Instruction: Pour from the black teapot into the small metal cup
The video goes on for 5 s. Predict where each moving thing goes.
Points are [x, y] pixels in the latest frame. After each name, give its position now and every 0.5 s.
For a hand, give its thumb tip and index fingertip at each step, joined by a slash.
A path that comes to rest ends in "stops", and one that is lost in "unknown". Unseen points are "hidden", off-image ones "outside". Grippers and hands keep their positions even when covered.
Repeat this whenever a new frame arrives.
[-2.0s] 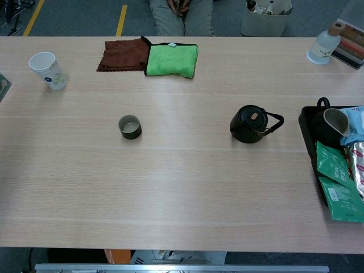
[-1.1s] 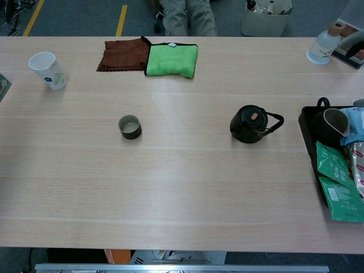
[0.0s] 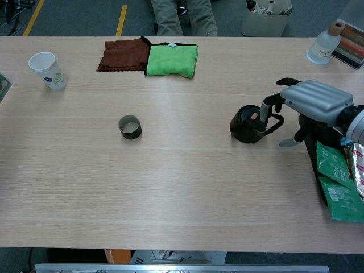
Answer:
black teapot: [252, 124] [252, 124] [252, 124] [252, 124] [254, 129] [264, 140] [270, 119] [280, 107] [290, 99] [298, 96] [307, 95]
right robot hand: [280, 144]/[263, 120] [279, 149]/[263, 126] [280, 154]/[263, 132] [282, 162]/[267, 142] [273, 157]/[277, 144] [266, 144]/[282, 126] [270, 125]/[297, 105] [273, 106]/[314, 86] [280, 89]/[327, 76] [287, 77]/[333, 74] [296, 74]/[342, 73]

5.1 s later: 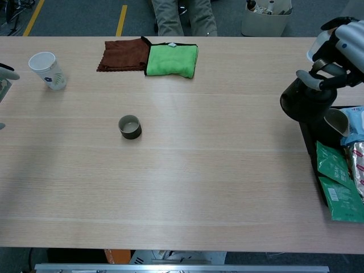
black teapot: [309, 94] [315, 89] [321, 86] [327, 86] [332, 85] [334, 87] [335, 88] [336, 89] [336, 89] [337, 84] [342, 84]
small metal cup: [130, 127] [130, 127] [130, 127] [130, 127] [130, 127] [129, 127] [129, 127] [130, 127] [135, 125] [166, 130] [184, 136]
left robot hand: [4, 125]/[18, 77] [61, 134]/[80, 96] [91, 133]/[106, 106] [118, 135]/[131, 110] [126, 138]/[140, 115] [126, 139]/[140, 120] [127, 138]/[140, 120] [124, 137]/[140, 118] [130, 135]/[143, 117] [160, 141]/[175, 121] [179, 147]/[193, 127]
right robot hand: [298, 73]/[344, 73] [303, 67]/[348, 66] [310, 62]/[355, 62] [317, 60]/[361, 60] [325, 59]/[363, 59] [326, 62]/[363, 61] [328, 63]/[363, 62] [329, 65]/[363, 63] [329, 64]/[363, 63] [332, 59]/[363, 57] [339, 58]/[363, 57]

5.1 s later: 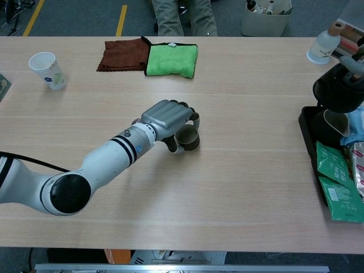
black teapot: [344, 84] [350, 85] [348, 86] [337, 89] [312, 93] [275, 98] [235, 106] [216, 111] [207, 110] [203, 108] [207, 105]
left robot hand: [182, 148]/[196, 128] [181, 150]/[195, 129] [177, 146]/[195, 117] [146, 125]/[164, 87] [84, 105]/[98, 61] [37, 105]/[50, 54] [18, 103]/[29, 50] [15, 103]/[24, 48] [14, 102]/[21, 46] [14, 102]/[22, 46] [18, 103]/[25, 48]
right robot hand: [341, 59]/[363, 57] [348, 59]/[363, 59] [345, 61]/[363, 60] [328, 68]/[361, 66] [296, 77]/[339, 74] [256, 86]/[292, 82] [214, 97]/[243, 92] [193, 106]/[219, 100] [182, 111]/[205, 104] [178, 111]/[200, 104] [181, 108]/[204, 102]

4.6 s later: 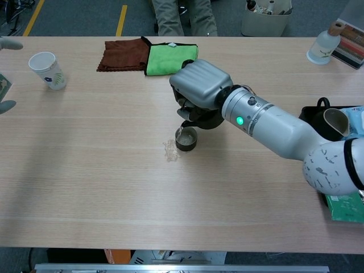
black teapot: [203, 107] [208, 105] [210, 106] [212, 108] [215, 111] [225, 111] [233, 114] [235, 118] [238, 119] [244, 120] [243, 121]
left robot hand: [15, 102]/[22, 47] [19, 104]/[26, 48] [20, 104]/[28, 49] [22, 105]/[30, 50] [23, 105]/[30, 50] [24, 105]/[32, 52] [26, 108]/[35, 55] [28, 109]/[37, 57] [32, 111]/[42, 59] [34, 113]/[45, 62] [37, 115]/[48, 64]
right robot hand: [178, 111]/[200, 104] [182, 107]/[205, 101] [184, 107]/[207, 102] [186, 108]/[209, 102] [192, 107]/[217, 102] [206, 104]/[232, 100] [217, 106]/[242, 103] [220, 109]/[245, 108] [225, 110]/[249, 110] [229, 111]/[253, 110] [229, 112]/[252, 112]

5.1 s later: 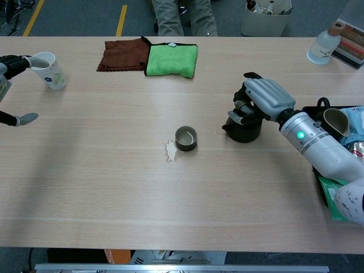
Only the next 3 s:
left robot hand: [38, 115]/[49, 65] [39, 115]/[51, 66] [40, 115]/[52, 66] [38, 114]/[49, 64] [35, 111]/[46, 61] [19, 102]/[25, 47] outside
right robot hand: [229, 113]/[251, 112] [225, 126]/[245, 117] [228, 129]/[239, 117] [228, 127]/[230, 108] [236, 120]/[222, 73] [291, 100]/[282, 35] outside

